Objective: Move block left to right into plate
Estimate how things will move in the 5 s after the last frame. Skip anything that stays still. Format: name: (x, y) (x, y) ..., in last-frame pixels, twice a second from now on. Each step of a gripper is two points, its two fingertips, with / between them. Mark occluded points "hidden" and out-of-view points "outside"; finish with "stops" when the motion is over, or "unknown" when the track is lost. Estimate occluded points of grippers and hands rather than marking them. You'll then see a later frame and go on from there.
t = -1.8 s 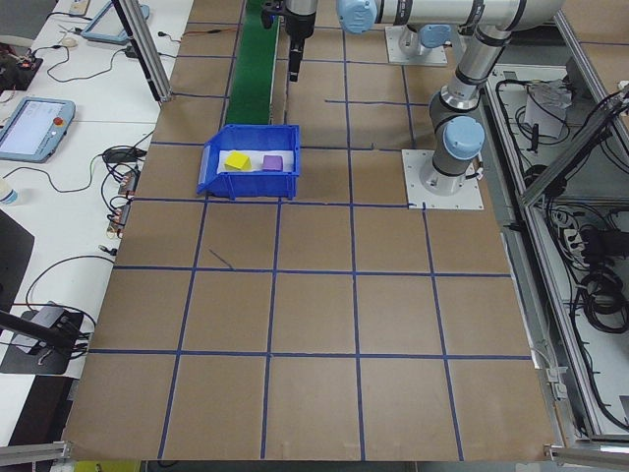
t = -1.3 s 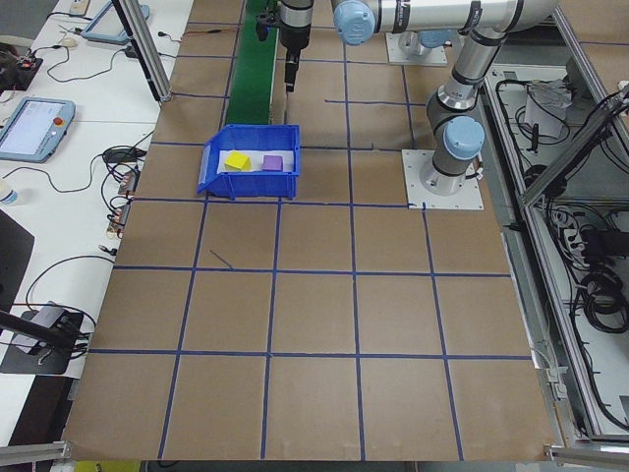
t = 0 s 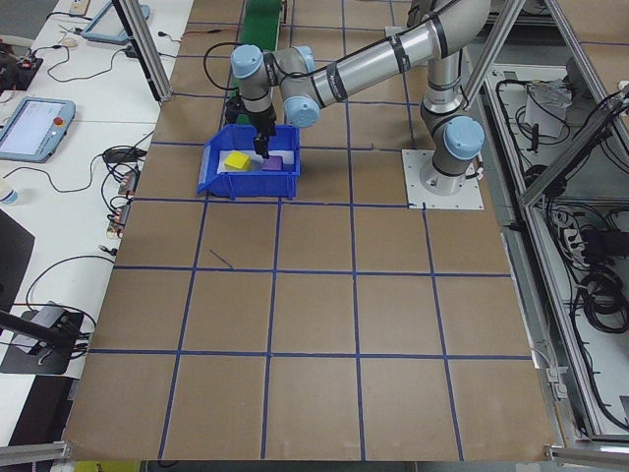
purple block: (272, 163) (268, 161) (263, 158) (259, 153) (256, 135) (253, 117) (251, 101) (252, 96) (253, 92) (254, 86) (254, 80)
right gripper: (262, 157)/(264, 149) (261, 158)/(263, 149) (259, 159)/(262, 149) (257, 156)/(260, 146) (255, 139)/(258, 129) (253, 121)/(256, 111) (250, 108)/(253, 98) (239, 122)/(244, 112) (228, 136)/(234, 126) (226, 150)/(232, 140) (230, 164)/(236, 153)

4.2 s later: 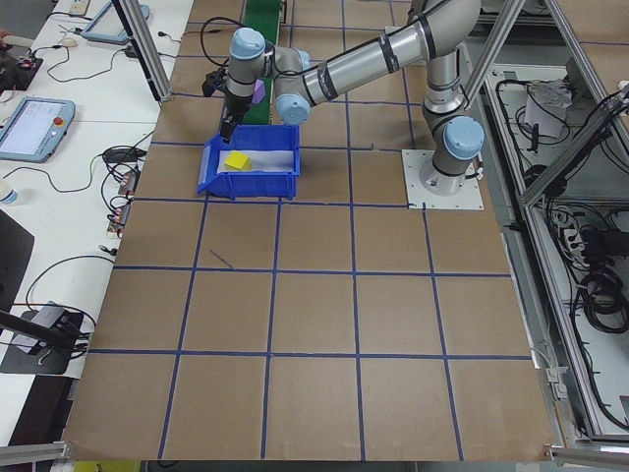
purple block: (254, 90) (254, 84) (255, 77) (256, 73) (257, 68) (258, 65) hidden hidden hidden hidden hidden
yellow block: (237, 162) (237, 162) (237, 161) (230, 143) (224, 124) (222, 109) (232, 107) (243, 104) (251, 102) (250, 99) (250, 94)
right gripper: (224, 142)/(230, 132) (228, 155)/(234, 145) (231, 167)/(238, 156) (225, 146)/(233, 136) (219, 125)/(228, 116) (216, 108)/(226, 100) (225, 105)/(236, 97) (234, 102)/(245, 94) (243, 99)/(254, 91) (250, 99)/(260, 89) (265, 95)/(274, 85)

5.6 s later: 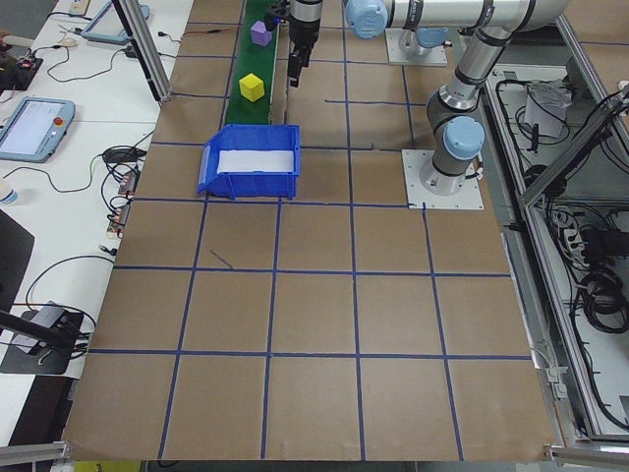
purple block: (260, 33) (261, 29) (262, 24) (263, 20) (263, 17) (262, 6) hidden hidden hidden hidden hidden
yellow block: (252, 87) (252, 81) (253, 76) (254, 71) (255, 67) (255, 60) (256, 55) (257, 50) (258, 45) (258, 40) (259, 36)

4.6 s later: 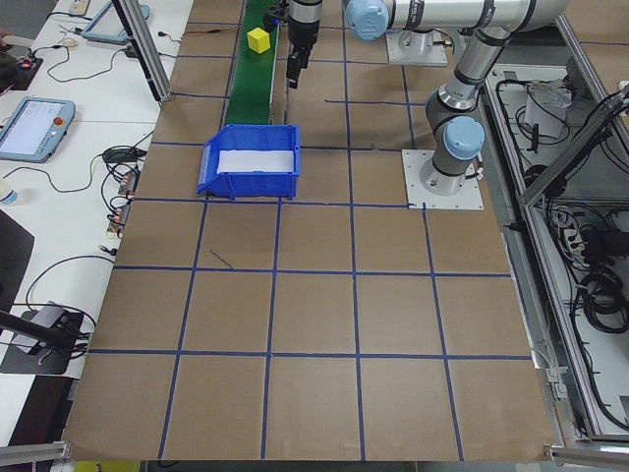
yellow block: (258, 39) (259, 35) (260, 30) (260, 25) (261, 21) (260, 18) (259, 15) (258, 13) hidden hidden hidden

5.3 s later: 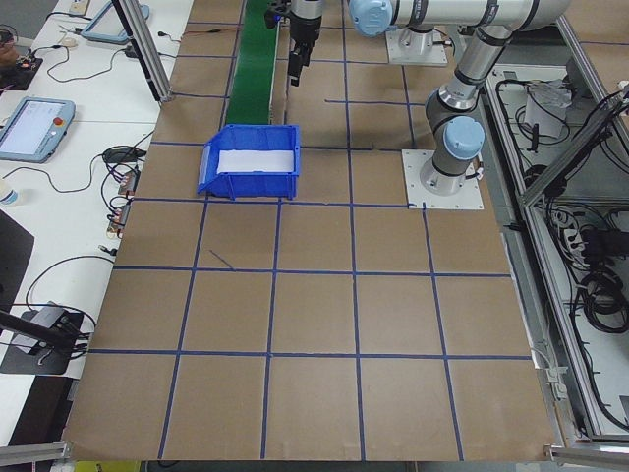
right gripper: (294, 86)/(303, 74) (294, 87)/(303, 75) (295, 88)/(303, 77) (295, 89)/(303, 77) (296, 88)/(304, 76) (297, 87)/(305, 75) (298, 87)/(306, 75) (298, 86)/(306, 75) (300, 86)/(306, 75) (301, 85)/(306, 75) (308, 76)/(310, 68)

